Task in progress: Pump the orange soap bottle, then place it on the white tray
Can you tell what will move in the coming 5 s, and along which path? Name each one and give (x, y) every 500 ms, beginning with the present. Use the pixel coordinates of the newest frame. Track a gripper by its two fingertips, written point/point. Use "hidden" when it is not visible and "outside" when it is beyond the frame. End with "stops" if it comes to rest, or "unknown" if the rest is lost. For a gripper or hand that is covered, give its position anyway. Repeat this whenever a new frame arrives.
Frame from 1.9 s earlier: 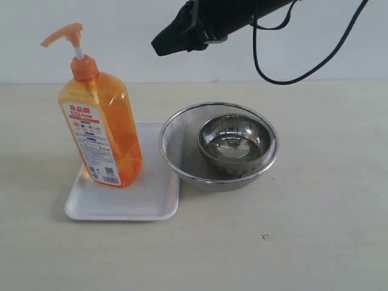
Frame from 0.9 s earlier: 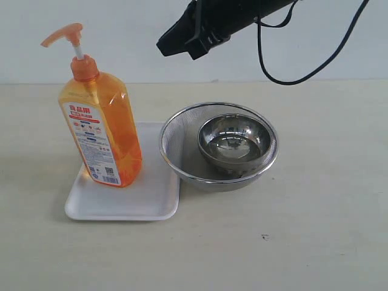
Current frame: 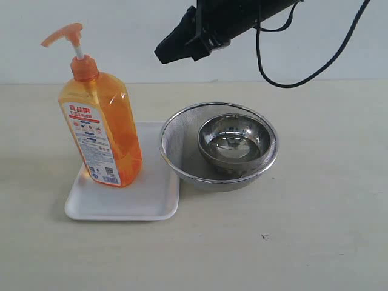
robot's left gripper: outside outside outside outside outside outside outside (3, 150)/(6, 150) outside (28, 135)/(30, 135) (34, 144)/(36, 145)
robot's right gripper: (159, 55)/(159, 54) (159, 55)/(159, 55) (160, 56)/(160, 56) (167, 52)/(168, 52) (167, 70)/(167, 70) (159, 84)/(159, 84) (157, 79)/(157, 78) (160, 73)/(160, 73) (161, 71)/(161, 71) (162, 70)/(162, 69) (164, 70)/(164, 70)

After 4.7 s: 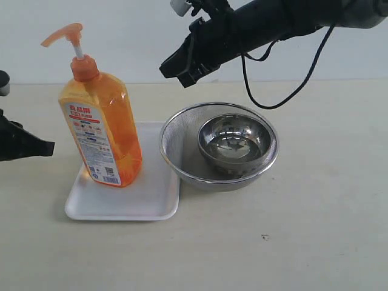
orange soap pump bottle: (100, 120) (100, 120) (100, 120) (100, 120) (100, 120) (100, 120) (98, 121) (97, 121) (101, 117) (105, 113) (103, 113)
robot's left gripper: (28, 140)/(30, 140) (35, 133)/(37, 134) (42, 121)/(44, 122) (44, 121)/(45, 123) (55, 129)/(56, 130) (59, 125)/(60, 126) (72, 121)/(73, 123) (65, 122)/(66, 122) (77, 107)/(79, 108) (77, 109)/(79, 110) (73, 91)/(75, 92)
robot's right gripper: (163, 70)/(163, 70) (164, 73)/(164, 72) (156, 80)/(156, 80) (143, 90)/(143, 90) (138, 84)/(138, 84) (131, 87)/(131, 87) (127, 91)/(127, 91) (129, 91)/(129, 91) (130, 91)/(130, 91) (128, 95)/(128, 95) (128, 98)/(128, 98)

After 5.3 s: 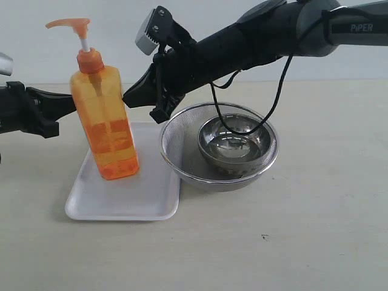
orange soap pump bottle: (102, 113) (110, 111) stops
robot's left gripper: (78, 102)/(80, 103) (90, 96)/(91, 97) (92, 108)/(93, 109) (91, 112)/(92, 113) (50, 88)/(52, 89) (42, 83)/(43, 84) (32, 76)/(34, 77) (32, 61)/(33, 62) (33, 59)/(35, 60) (33, 59)/(35, 60) (21, 37)/(23, 37)
robot's right gripper: (126, 100)/(126, 100) (129, 105)/(129, 105) (135, 99)/(135, 99) (138, 101)/(138, 101) (149, 85)/(149, 85) (190, 58)/(190, 57) (268, 30)/(268, 30) (301, 20)/(301, 20) stops

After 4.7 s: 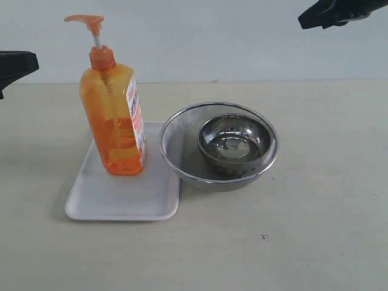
robot's left gripper: (33, 59)/(35, 60) (8, 13)/(10, 14) outside outside outside outside outside outside outside outside outside

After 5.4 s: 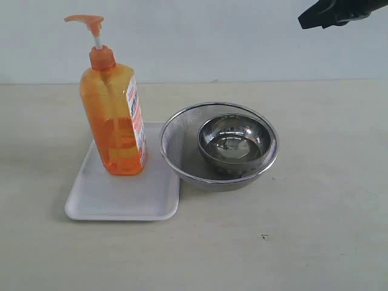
robot's right gripper: (302, 20)/(302, 20) (302, 20)/(302, 20) (302, 20)/(302, 20) (302, 20)/(302, 20) (302, 20)/(302, 20) (302, 21)/(302, 21) (302, 21)/(302, 21) (304, 17)/(304, 17) outside outside outside

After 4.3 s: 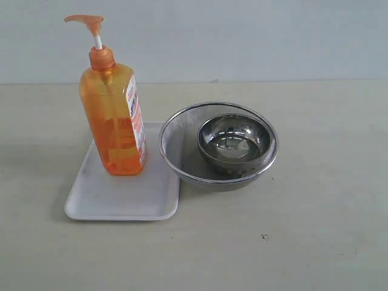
robot's right gripper: outside outside outside outside (256, 1)/outside outside outside outside outside stops

